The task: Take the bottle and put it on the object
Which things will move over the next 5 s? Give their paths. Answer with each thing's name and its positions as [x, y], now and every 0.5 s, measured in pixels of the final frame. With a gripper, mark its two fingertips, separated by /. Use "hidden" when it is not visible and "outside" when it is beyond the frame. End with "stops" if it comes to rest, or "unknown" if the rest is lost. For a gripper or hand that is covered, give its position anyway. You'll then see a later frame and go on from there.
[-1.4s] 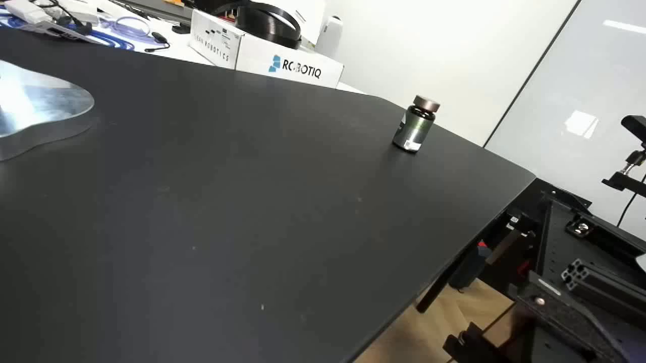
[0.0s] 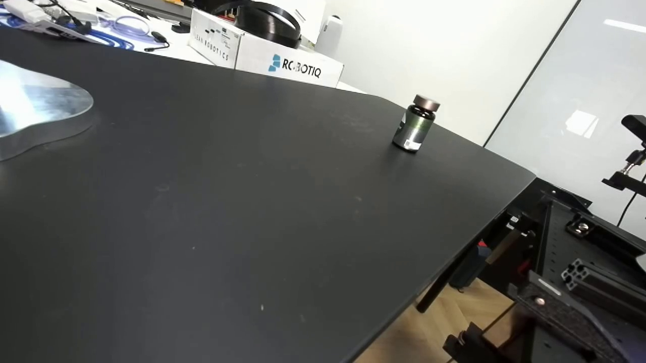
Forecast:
dark green bottle with copper cap: [416, 124] [416, 124] [416, 124] [416, 124] [416, 124] [416, 124] [416, 124] [413, 120] [408, 113] [391, 90] [369, 62]
black two-finger gripper: outside outside [435, 42]/[473, 61] [434, 43]/[472, 61] [430, 49]/[468, 67] [420, 67]/[459, 83] [411, 85]/[450, 99] [406, 90]/[441, 103] [403, 87]/[431, 99] [386, 63]/[415, 77] [364, 31]/[397, 48]

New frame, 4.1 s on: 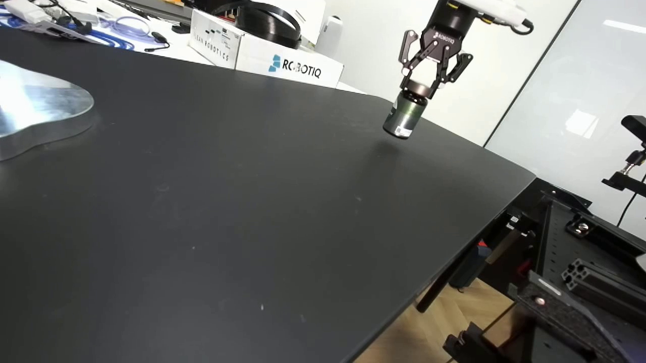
dark green bottle with copper cap: [407, 111] [385, 83] [363, 55] [349, 43] [337, 41] [310, 33] [227, 12] [134, 0] [86, 6] [40, 12] [40, 14]
black two-finger gripper: [403, 87]/[429, 98] [380, 55]/[410, 69] [358, 23]/[392, 40] [342, 9]/[379, 27] [329, 6]/[367, 24] [306, 0]/[343, 17] outside outside outside outside outside

